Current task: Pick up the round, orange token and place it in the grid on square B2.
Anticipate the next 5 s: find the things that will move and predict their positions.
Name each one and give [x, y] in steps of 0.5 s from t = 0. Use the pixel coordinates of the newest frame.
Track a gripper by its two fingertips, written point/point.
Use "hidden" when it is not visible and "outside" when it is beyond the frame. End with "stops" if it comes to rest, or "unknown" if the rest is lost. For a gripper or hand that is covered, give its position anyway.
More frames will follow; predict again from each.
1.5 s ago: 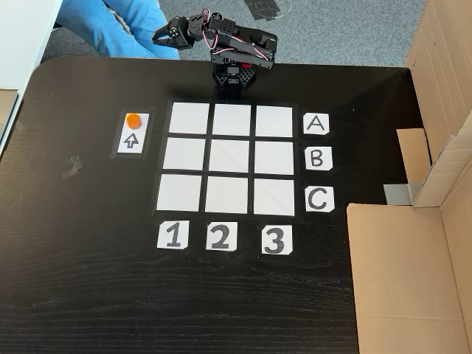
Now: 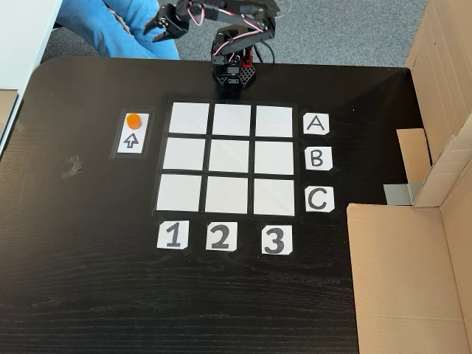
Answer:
round orange token: [133, 121] [133, 121] [133, 121] [133, 121] [133, 121] [133, 121] [133, 121] [133, 121] [130, 120] [132, 116] [148, 101]
gripper: [151, 41]/[144, 36] [147, 39]/[111, 31] [133, 42]/[89, 43] [133, 66]/[92, 79] [132, 81]/[97, 102] [134, 95]/[106, 122] [138, 107]/[114, 137] [136, 114]/[112, 141] [134, 121]/[127, 126] [128, 114]/[122, 119] [142, 95]/[137, 99]

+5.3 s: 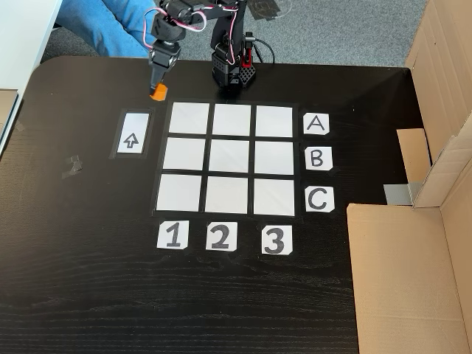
round orange token: [159, 92] [190, 98] [216, 115] [220, 129] [222, 142] [226, 150] stops
gripper: [158, 91]/[155, 96] [188, 99]/[188, 103] [212, 113]/[213, 119] [215, 129]/[216, 136] [217, 139]/[218, 146] [224, 148]/[224, 156] [224, 145]/[227, 172] [217, 129]/[217, 151] [155, 83]/[148, 78] [153, 41]/[153, 41] [159, 44]/[159, 44]

